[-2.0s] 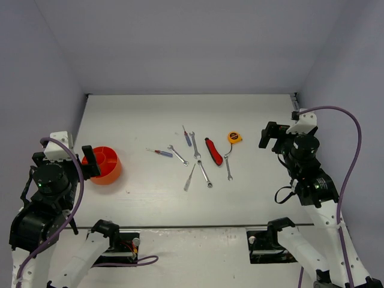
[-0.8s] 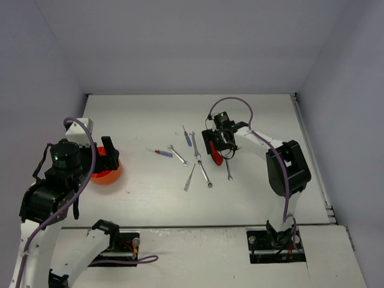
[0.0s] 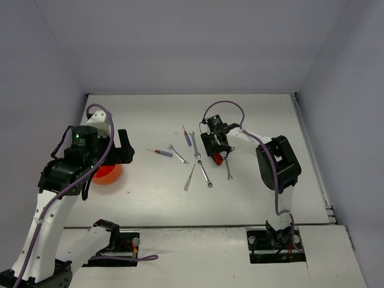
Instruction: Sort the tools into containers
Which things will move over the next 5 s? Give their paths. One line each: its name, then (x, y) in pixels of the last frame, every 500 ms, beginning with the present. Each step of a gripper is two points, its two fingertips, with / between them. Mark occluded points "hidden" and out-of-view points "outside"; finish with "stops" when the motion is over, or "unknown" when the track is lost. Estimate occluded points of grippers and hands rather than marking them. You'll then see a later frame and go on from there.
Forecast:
red and black utility knife: (213, 152) (207, 144) (188, 139) (179, 148) (180, 150) (181, 153) hidden hidden hidden (93, 151) (95, 155)
robot's left gripper: (109, 152)/(133, 150) (124, 150)/(145, 146) (153, 129)/(169, 123) (163, 130)/(176, 125) (168, 139)/(178, 135) (175, 143)/(178, 142) (158, 143)/(162, 142) (93, 140)/(98, 138) (80, 141)/(85, 140) (89, 145)/(93, 143) (87, 150)/(99, 145)
robot's right gripper: (209, 155)/(218, 152) (205, 149)/(211, 145) (184, 141)/(190, 135) (176, 152)/(181, 144) (177, 154)/(182, 146) (176, 156)/(181, 149) (174, 164)/(189, 144) (192, 161)/(211, 145) (197, 169)/(216, 153) (199, 172)/(218, 156) (202, 175)/(221, 161)

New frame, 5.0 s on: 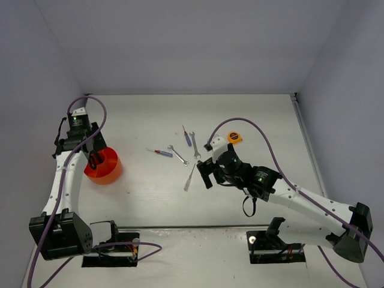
long silver ring-end wrench: (205, 174) (205, 174) (205, 174) (205, 174) (203, 176) (201, 167) (196, 163) (195, 163) (178, 160) (143, 153) (91, 159)
robot's left gripper: (87, 150)/(99, 145) (84, 137)/(103, 129) (120, 157)/(139, 154) (125, 162)/(144, 161) (138, 161)/(156, 161) (157, 152)/(173, 150) (177, 151)/(192, 148) (185, 152)/(193, 150) (189, 150)/(191, 150) (139, 145)/(141, 144) (77, 153)/(80, 151)
robot's right gripper: (202, 175)/(221, 162) (209, 170)/(225, 164) (201, 173)/(212, 169) (199, 173)/(204, 171) (201, 174)/(203, 173) (198, 163)/(200, 162) (191, 160)/(193, 158) (191, 160)/(193, 158) (189, 162)/(195, 156) (190, 166)/(206, 151) (196, 167)/(212, 154)

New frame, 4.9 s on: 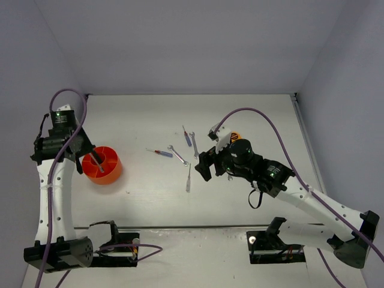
long silver ring-end wrench: (94, 159) (85, 160) (84, 163) (87, 166) (86, 166) (86, 166) hidden hidden (86, 166) stops
small silver wrench: (228, 168) (228, 168) (228, 168) (228, 168) (228, 168) (228, 168) (227, 168) (225, 168) (213, 168) (206, 166) (204, 165)
robot's left gripper: (86, 150)/(89, 149) (68, 153)/(71, 151) (77, 155)/(79, 153) (79, 162)/(84, 160) (67, 157)/(83, 147) (97, 134)/(114, 126) (136, 149)/(153, 146) (140, 150)/(157, 148) (161, 153)/(177, 151) (182, 152)/(196, 150) (193, 151)/(203, 148)
robot's right gripper: (196, 166)/(212, 153) (198, 169)/(214, 156) (200, 168)/(216, 155) (200, 168)/(216, 156) (205, 166)/(222, 157) (223, 158)/(240, 157) (223, 165)/(232, 165) (223, 163)/(225, 163) (207, 168)/(209, 168) (202, 159)/(204, 158) (199, 158)/(201, 156)

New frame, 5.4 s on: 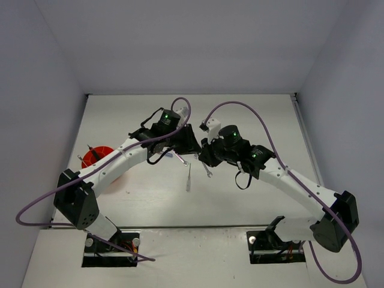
small silver wrench: (203, 164) (196, 162) (138, 152) (106, 149) (106, 147) (105, 142) (105, 145) (106, 150) (106, 152) hidden hidden
robot's left gripper: (198, 151)/(202, 150) (189, 148)/(191, 147) (114, 132)/(116, 131) (98, 141)/(100, 140) (100, 140)/(102, 139) (96, 130)/(98, 129) (100, 140)/(102, 139) (97, 142)/(106, 136) (119, 135)/(135, 130) (126, 158)/(142, 154) (130, 158)/(145, 155)
robot's right gripper: (199, 158)/(201, 157) (194, 161)/(207, 151) (197, 161)/(211, 152) (199, 167)/(213, 157) (199, 167)/(213, 158) (199, 167)/(213, 158) (199, 168)/(214, 159) (200, 165)/(216, 158) (193, 149)/(206, 146) (193, 146)/(201, 145) (197, 146)/(200, 145)

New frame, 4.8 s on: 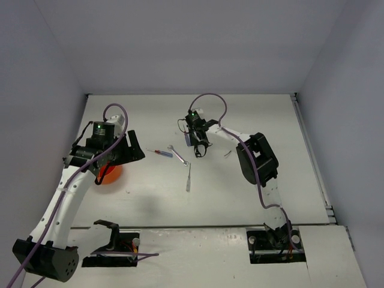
large silver open-end wrench: (195, 145) (204, 156) (209, 170) (207, 170) (200, 168) (194, 163) (190, 161) (187, 160) (145, 145) (110, 139) (104, 144)
robot's left gripper: (128, 159)/(143, 155) (134, 153)/(150, 150) (140, 154)/(156, 152) (142, 154)/(157, 152) (153, 151)/(167, 148) (167, 147)/(180, 143) (179, 148)/(189, 145) (185, 146)/(187, 145) (147, 133)/(149, 132) (91, 123)/(93, 122) (95, 131)/(97, 130)
robot's right gripper: (195, 144)/(198, 143) (205, 159)/(207, 159) (205, 170)/(210, 169) (206, 169)/(208, 168) (199, 168)/(201, 167) (191, 159)/(193, 157) (187, 158)/(189, 157) (187, 159)/(189, 158) (195, 163)/(210, 153) (202, 165)/(218, 156) (199, 165)/(215, 156)

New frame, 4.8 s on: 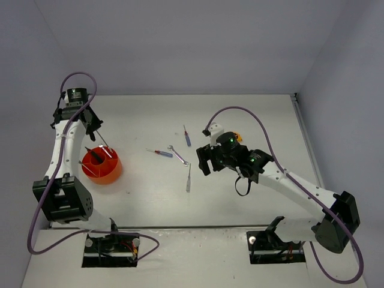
large silver open-end wrench: (103, 141) (106, 148) (107, 150) (107, 152) (107, 152) (107, 152) hidden hidden hidden hidden hidden
medium silver open-end wrench: (178, 155) (178, 155) (178, 155) (178, 155) (178, 155) (186, 159) (197, 163) (203, 164) (203, 164) (202, 165) (195, 154)
robot's left gripper: (94, 129)/(96, 128) (98, 138)/(100, 136) (97, 137)/(109, 131) (120, 131)/(134, 126) (128, 147)/(141, 143) (132, 148)/(146, 144) (143, 144)/(157, 141) (146, 144)/(160, 142) (146, 144)/(160, 142) (153, 144)/(167, 142) (158, 137)/(170, 133)
robot's right gripper: (200, 165)/(216, 156) (198, 166)/(213, 157) (192, 161)/(207, 153) (181, 156)/(189, 150) (178, 156)/(183, 152) (184, 159)/(186, 158) (202, 166)/(206, 164) (202, 166)/(207, 163) (201, 165)/(203, 164) (201, 165)/(203, 164) (193, 153)/(195, 151)

